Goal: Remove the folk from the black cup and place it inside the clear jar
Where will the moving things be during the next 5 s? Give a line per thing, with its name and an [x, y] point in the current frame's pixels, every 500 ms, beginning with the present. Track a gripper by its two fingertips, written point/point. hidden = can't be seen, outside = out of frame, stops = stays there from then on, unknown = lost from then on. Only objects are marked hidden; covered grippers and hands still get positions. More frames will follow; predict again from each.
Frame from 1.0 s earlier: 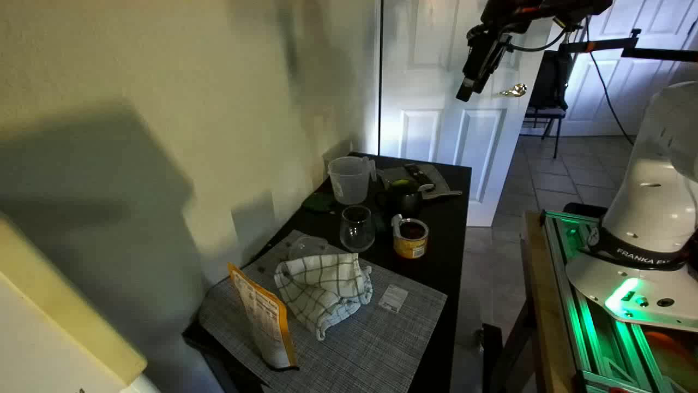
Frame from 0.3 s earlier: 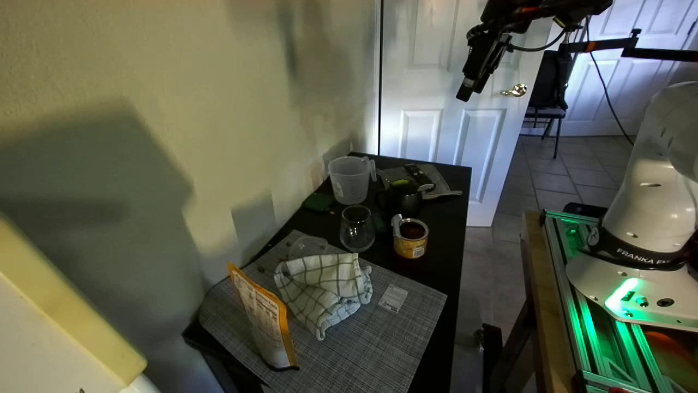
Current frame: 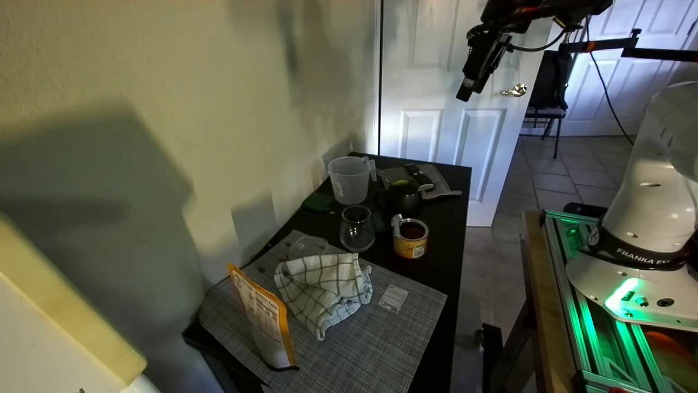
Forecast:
gripper: [473, 92]/[460, 101] [473, 94]/[460, 102] [453, 117]/[442, 125] [435, 132]/[423, 143] [427, 133]/[417, 144] [409, 147]/[409, 154] [403, 155]/[409, 157] [398, 163]/[404, 163] [388, 174]/[396, 174] [379, 178]/[391, 177] [380, 184]/[387, 181]

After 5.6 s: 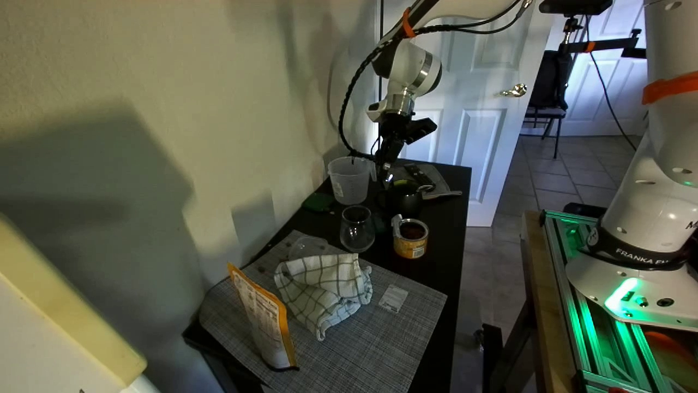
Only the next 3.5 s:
dark green fork: [392, 191] [394, 171] [396, 148] [374, 128] [364, 132] [359, 146] [354, 161] [351, 170]
gripper: [383, 179]/[384, 179] [390, 163]/[390, 163] [386, 131]/[386, 131] [366, 106]/[367, 106] [357, 109]/[357, 109] [343, 130]/[344, 130] [343, 150]/[343, 150] [339, 153]/[340, 154]

